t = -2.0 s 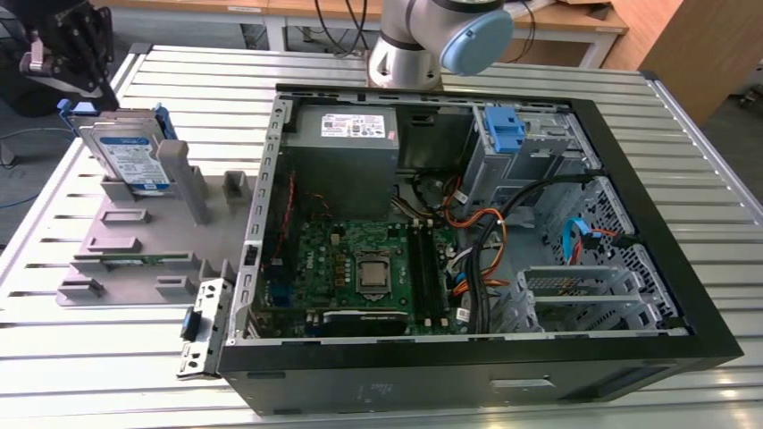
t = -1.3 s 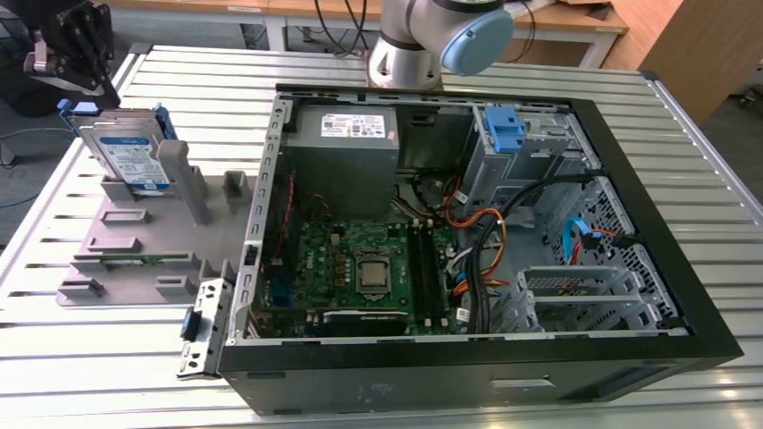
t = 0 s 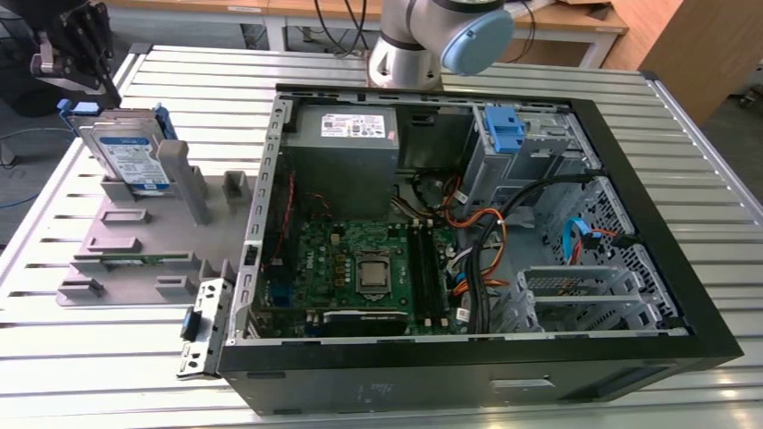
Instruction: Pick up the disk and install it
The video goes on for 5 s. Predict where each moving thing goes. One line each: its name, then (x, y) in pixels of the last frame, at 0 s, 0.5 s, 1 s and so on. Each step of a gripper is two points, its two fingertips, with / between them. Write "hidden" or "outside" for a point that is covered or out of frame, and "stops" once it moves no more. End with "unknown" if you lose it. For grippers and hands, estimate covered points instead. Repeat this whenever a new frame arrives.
gripper: (117, 141)/(117, 142) (117, 142)/(117, 142) (118, 142)/(117, 142) (118, 142)/(117, 142) (118, 142)/(118, 142) (118, 142)/(118, 143) (118, 143)/(118, 143) (118, 143)/(118, 143) (118, 143)/(118, 144) (121, 139)/(115, 148) (126, 127)/(107, 155)

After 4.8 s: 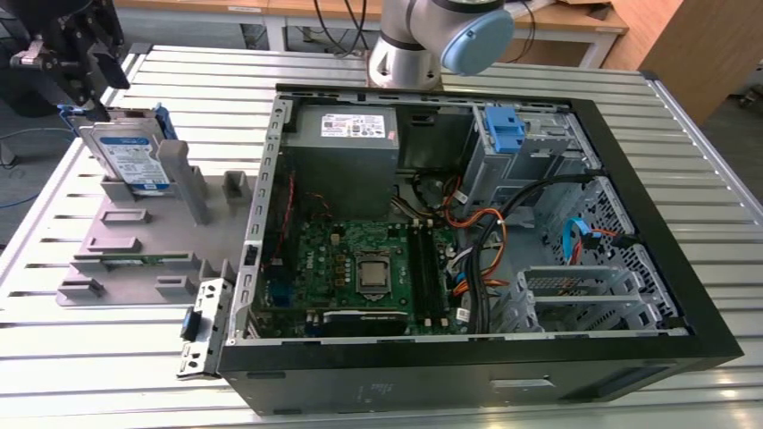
gripper: (125, 130)/(109, 154) (127, 123)/(104, 157) (127, 124)/(104, 158) (129, 128)/(107, 162) (131, 133)/(109, 167) (132, 138)/(112, 172) (133, 144)/(116, 178) (134, 148)/(119, 182) stops

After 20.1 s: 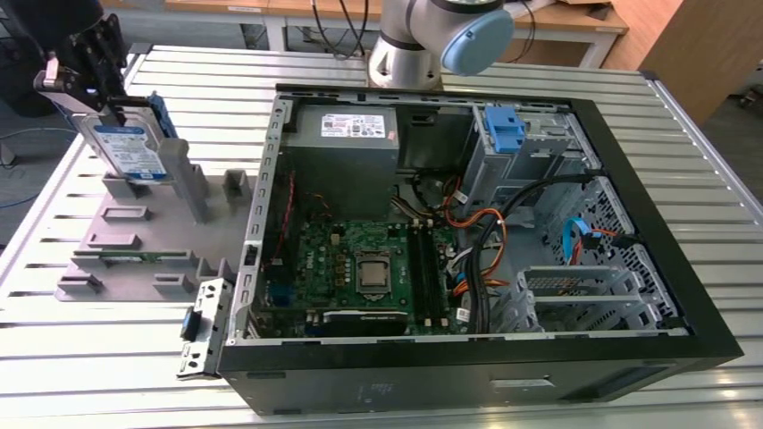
hard disk in blue caddy: (123, 139) (122, 139) (122, 138) (120, 135) (116, 129) (110, 118) (107, 113) (107, 113) (106, 111) (103, 108) (100, 103)
gripper: (127, 147)/(119, 160) (127, 147)/(119, 160) (127, 147)/(119, 160) (125, 144)/(118, 157) (121, 136)/(113, 149) (116, 125)/(108, 138) (113, 118)/(104, 131) (113, 118)/(104, 131) (112, 116)/(103, 129) (111, 113)/(102, 126) (108, 109)/(99, 122)

